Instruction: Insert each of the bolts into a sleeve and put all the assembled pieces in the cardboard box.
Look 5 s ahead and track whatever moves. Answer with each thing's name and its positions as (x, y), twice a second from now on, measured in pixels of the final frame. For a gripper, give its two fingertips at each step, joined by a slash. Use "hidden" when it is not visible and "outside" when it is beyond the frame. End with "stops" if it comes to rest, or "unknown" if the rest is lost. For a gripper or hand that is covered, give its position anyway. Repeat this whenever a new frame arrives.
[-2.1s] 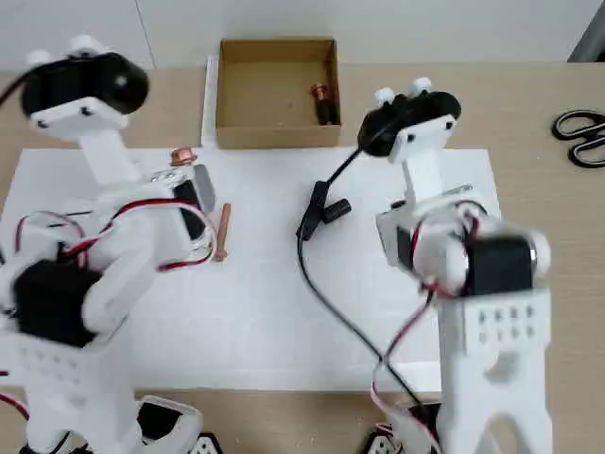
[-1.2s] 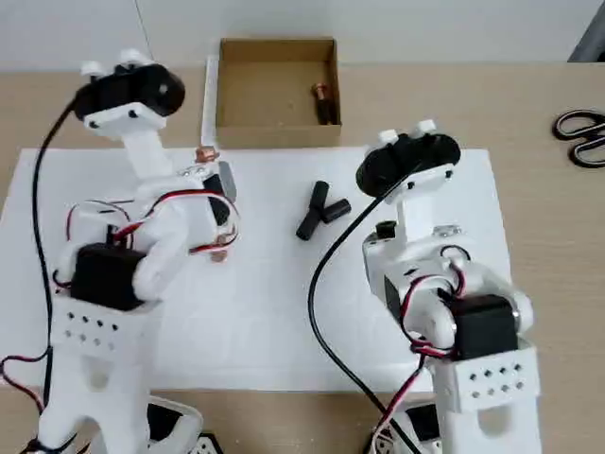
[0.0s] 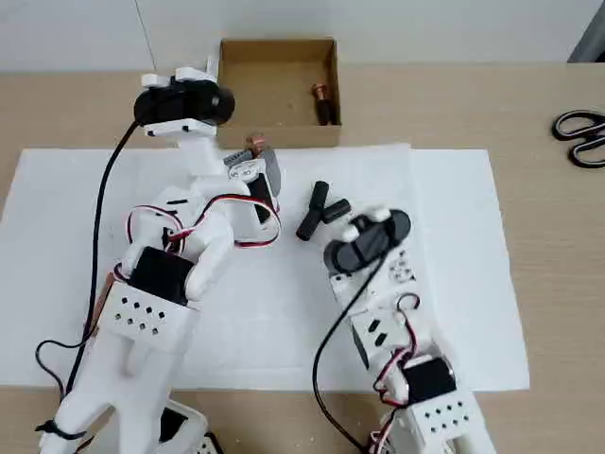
copper bolt: (257, 160) (304, 177) (326, 187) (332, 192) (327, 196) (323, 203) (325, 217) (325, 231) (326, 240) (331, 247) (329, 255)
copper bolt: (100, 304) (100, 304) (100, 304) (99, 304) (85, 299) (80, 297) (83, 299) (76, 295) (76, 296) stops
left gripper: (251, 151)/(266, 149) (297, 169)/(314, 167) (320, 179)/(337, 178) (326, 183)/(343, 184) (320, 188)/(337, 188) (316, 194)/(333, 194) (318, 209)/(335, 210) (318, 224)/(335, 227) (318, 232)/(335, 235) (323, 240)/(340, 245) (321, 247)/(340, 256)
right gripper: (332, 252)/(353, 245) (328, 258)/(350, 252) (326, 263)/(348, 256) stops

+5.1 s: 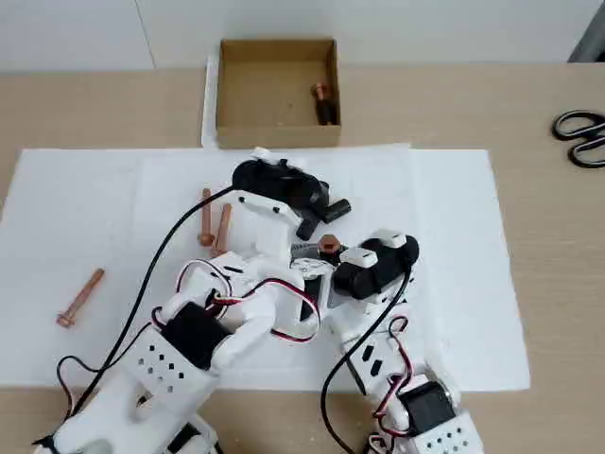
copper bolt: (329, 256) (336, 257) (385, 226) hidden hidden hidden hidden hidden (298, 102) stops
black sleeve: (334, 262) (337, 262) hidden hidden hidden hidden hidden hidden (302, 109) stops
left gripper: (320, 249)/(340, 258) (251, 226)/(315, 230) (191, 208)/(252, 199) (193, 213)/(253, 204) (194, 218)/(254, 209) (196, 222)/(254, 214) (196, 222)/(254, 212) (194, 215)/(253, 206) (190, 202)/(251, 194) stops
right gripper: (324, 265)/(346, 258) (324, 260)/(347, 256) (372, 239)/(393, 234) (342, 188)/(363, 182) (313, 136)/(332, 131) (284, 84)/(302, 79) (284, 91)/(309, 86) (310, 83)/(340, 78) (356, 76)/(387, 69) (386, 59)/(417, 50) (378, 126)/(409, 122)

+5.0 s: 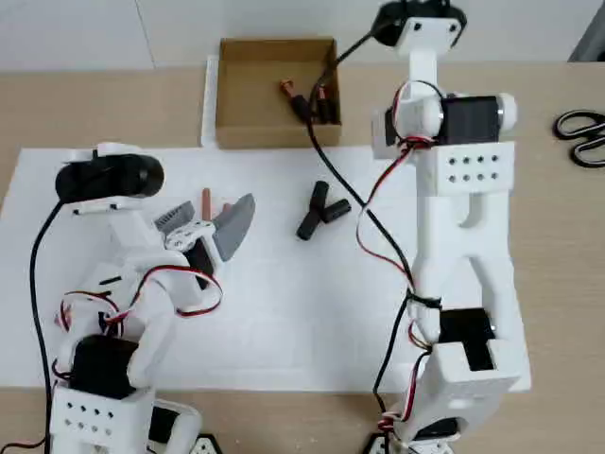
black sleeve: (308, 225) (308, 225) (308, 225) (308, 225) (308, 226) (309, 229) (309, 233) (314, 232) (339, 217) (351, 227) (355, 225)
right gripper: (378, 126)/(409, 122) (339, 164)/(372, 164) (300, 202)/(334, 205) (293, 214)/(326, 218) (294, 219)/(325, 223) (296, 222)/(323, 226) (298, 225)/(321, 229) (305, 225)/(324, 227) (329, 210)/(349, 210) (340, 223)/(361, 219) (343, 222)/(364, 217)

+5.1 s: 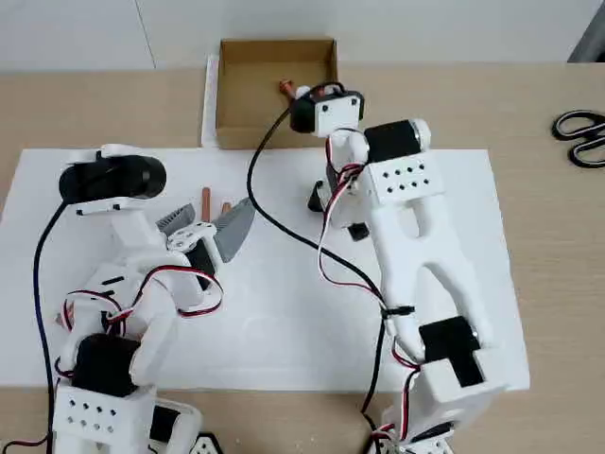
black sleeve: (355, 224) (350, 238) (348, 248) (349, 255) (349, 258) (349, 259) (351, 258) (369, 246) (390, 230) (394, 227) (394, 227)
left gripper: (191, 204)/(252, 196) (191, 204)/(252, 196) (191, 204)/(252, 196) (191, 204)/(252, 196) (191, 204)/(252, 196) (191, 204)/(252, 196) (192, 209)/(252, 200) (159, 221)/(219, 211) (118, 236)/(178, 224) (72, 287)/(127, 275) (67, 300)/(107, 292)
right gripper: (344, 221)/(365, 217) (339, 235)/(359, 230) (337, 245)/(357, 239) (337, 253)/(357, 246) (337, 255)/(357, 249) (337, 256)/(357, 250) (339, 256)/(360, 249) (356, 243)/(378, 237) (378, 227)/(399, 222) (382, 224)/(404, 219) (382, 224)/(404, 219)

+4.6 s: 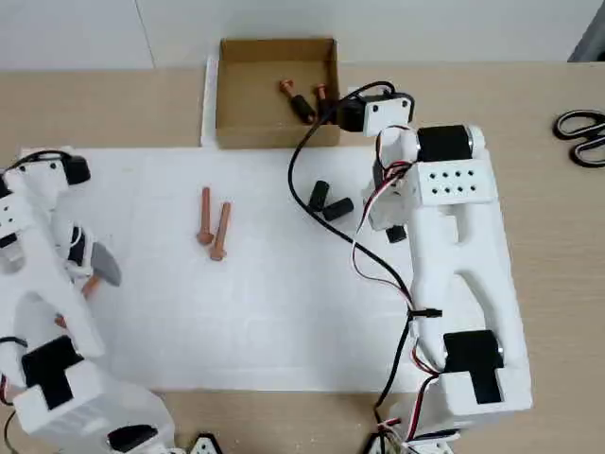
copper bolt: (79, 298) (79, 298) (79, 298) (78, 298) (132, 255) (183, 247) (204, 265) (209, 274) stops
left gripper: (66, 298)/(119, 285) (68, 300)/(104, 293) (71, 302)/(100, 306) (72, 299)/(90, 308) (122, 255)/(133, 269) (172, 244)/(177, 259) (196, 259)/(197, 273) (200, 266)/(201, 283) (199, 242)/(200, 268) (141, 194)/(178, 203) (135, 202)/(176, 203)

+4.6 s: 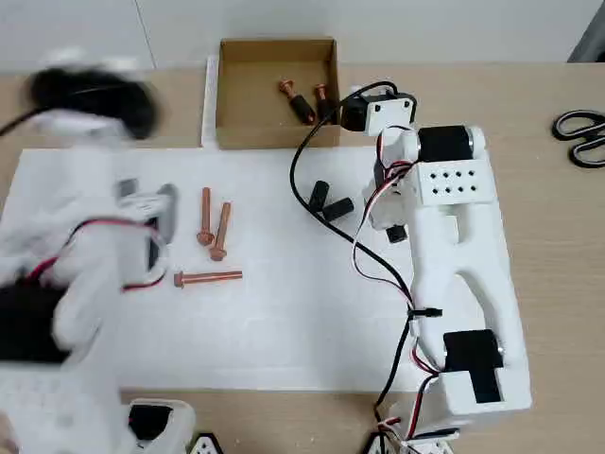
copper bolt: (208, 277) (208, 277) (208, 277) (208, 277) (208, 277) (208, 278) (212, 283) (212, 293) (205, 296) (192, 301) (181, 299)
left gripper: (126, 181)/(172, 185) (139, 209)/(177, 210) (152, 238)/(182, 233) (160, 261)/(195, 245) (168, 284)/(207, 256) (176, 307)/(219, 268) (183, 301)/(214, 280) (182, 301)/(206, 287) (181, 297)/(203, 289) (178, 293)/(195, 292) (176, 286)/(189, 288)

